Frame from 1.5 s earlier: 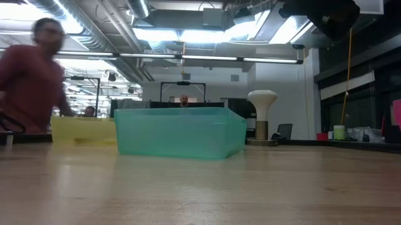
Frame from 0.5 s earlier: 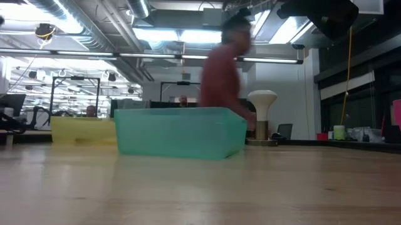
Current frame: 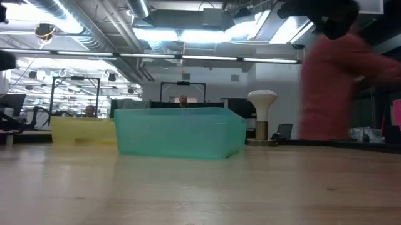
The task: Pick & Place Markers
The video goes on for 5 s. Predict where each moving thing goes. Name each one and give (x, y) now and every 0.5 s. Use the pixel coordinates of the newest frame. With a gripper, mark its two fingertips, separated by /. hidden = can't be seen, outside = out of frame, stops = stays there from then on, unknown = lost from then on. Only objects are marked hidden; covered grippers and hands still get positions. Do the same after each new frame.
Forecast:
grey marker: hidden hidden hidden hidden hidden hidden hidden hidden (78, 95) (113, 83) (113, 97)
robot's left gripper: outside outside outside outside outside outside outside (3, 130)/outside (102, 93)/(101, 93) (127, 76)/(128, 76) (123, 91)/(124, 91)

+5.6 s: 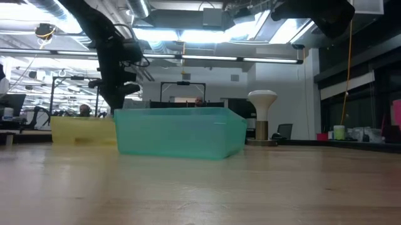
robot's left gripper: (115, 111)/(118, 112) (118, 111)/(124, 111) (129, 112)/(134, 109) (94, 104)/(88, 95) outside outside outside stops
robot's right gripper: outside/(277, 12) outside/(274, 16) outside/(270, 19) outside/(273, 18) outside/(278, 15) stops

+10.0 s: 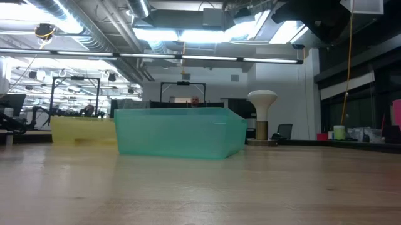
white and green marker: hidden hidden hidden hidden hidden hidden hidden (23, 156) (42, 155) (60, 154) (60, 154)
robot's left gripper: outside outside outside outside outside outside outside (28, 132)/outside (59, 143)/(23, 145) (70, 154)/(37, 158) (62, 157)/(34, 159)

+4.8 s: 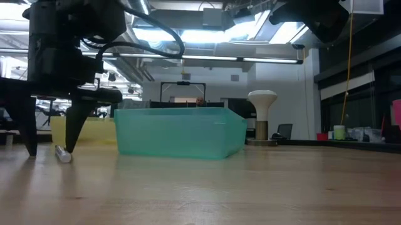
white and green marker: (63, 154) (56, 153) (60, 146) (70, 122) (111, 81) (141, 60) (137, 64) hidden hidden hidden hidden
robot's left gripper: (68, 156)/(34, 159) (48, 158)/(38, 159) (49, 154)/(44, 155) (55, 126)/(50, 126) (97, 85)/(93, 85) (141, 63)/(139, 63) (135, 62)/(136, 61) (120, 84)/(121, 84) (111, 107)/(112, 107) (104, 111)/(110, 111) (117, 100)/(118, 100)
robot's right gripper: outside/(276, 16) outside/(276, 16) outside/(275, 16) outside/(275, 16) outside/(274, 17) outside/(272, 17) outside/(268, 21) stops

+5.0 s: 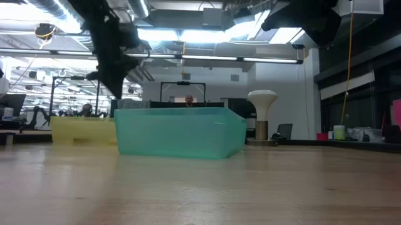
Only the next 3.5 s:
robot's left gripper: (117, 100)/(118, 100) (149, 41)/(149, 41) (144, 4)/(144, 4) outside outside stops
robot's right gripper: outside/(266, 23) (250, 7)/(254, 31) (222, 1)/(224, 7) outside outside outside (291, 11)/(291, 12) (308, 14)/(308, 14)

